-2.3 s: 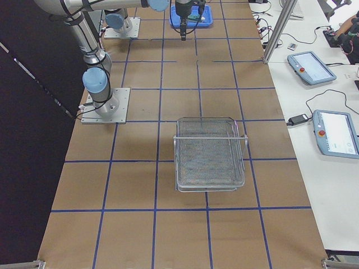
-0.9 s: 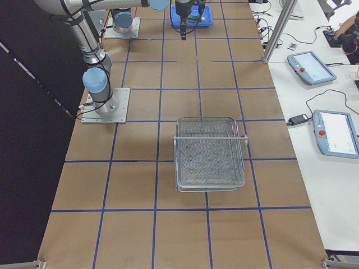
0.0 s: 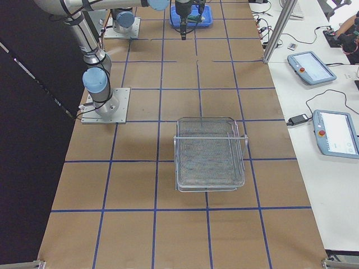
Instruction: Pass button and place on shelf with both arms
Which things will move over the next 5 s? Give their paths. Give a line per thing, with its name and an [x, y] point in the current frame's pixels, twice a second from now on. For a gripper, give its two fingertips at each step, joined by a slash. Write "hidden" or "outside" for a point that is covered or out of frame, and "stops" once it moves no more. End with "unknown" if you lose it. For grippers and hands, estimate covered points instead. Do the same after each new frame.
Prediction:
right gripper: [183, 40]/[183, 38] [183, 40]/[183, 38] [183, 40]/[183, 38] [183, 40]/[183, 38] [183, 41]/[183, 39] [181, 45]/[181, 42] [179, 48]/[180, 45] [180, 43]/[181, 41] [186, 17]/[188, 17] [186, 8]/[190, 9] [186, 5]/[191, 6]

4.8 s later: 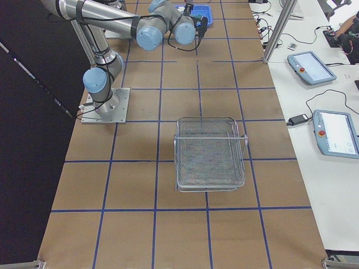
red push button with black body: [190, 7] [190, 7] [190, 7] [190, 7] [190, 7] [190, 7] hidden hidden [192, 4] [192, 26] [193, 66]
right gripper: [186, 5]/[191, 6] [186, 5]/[191, 6] [187, 5]/[191, 6] [187, 5]/[192, 6] [188, 5]/[192, 6] [188, 5]/[192, 6] [188, 5]/[192, 6] [188, 5]/[192, 6] [190, 4]/[193, 5] [192, 26]/[194, 26] [196, 67]/[195, 64]

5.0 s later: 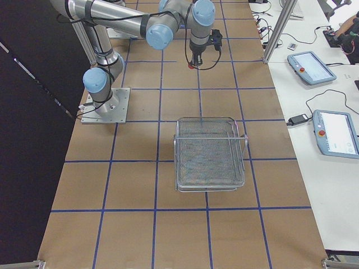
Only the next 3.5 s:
red push button with black body: [192, 63] [203, 96] [208, 118] [207, 129] stops
right gripper: [195, 64]/[195, 61] [205, 96]/[205, 93] [211, 117]/[209, 114] [211, 127]/[210, 123] [208, 101]/[208, 96] [205, 74]/[207, 69] [198, 55]/[200, 51] [193, 42]/[194, 39]

